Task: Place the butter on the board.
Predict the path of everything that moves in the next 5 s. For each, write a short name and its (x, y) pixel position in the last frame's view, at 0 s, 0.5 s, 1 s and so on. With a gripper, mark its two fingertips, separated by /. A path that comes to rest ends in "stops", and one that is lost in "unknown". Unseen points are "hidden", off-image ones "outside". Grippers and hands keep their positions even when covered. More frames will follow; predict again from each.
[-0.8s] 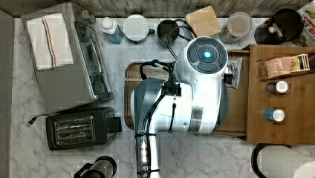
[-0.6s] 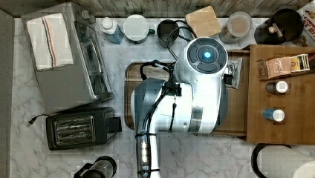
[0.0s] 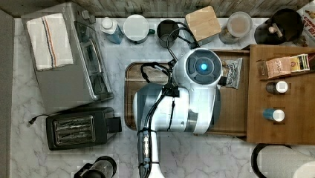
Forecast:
robot gripper: (190, 79)/(189, 87) (176, 90)/(175, 98) (164, 96)/(163, 104) (152, 102)/(151, 110) stops

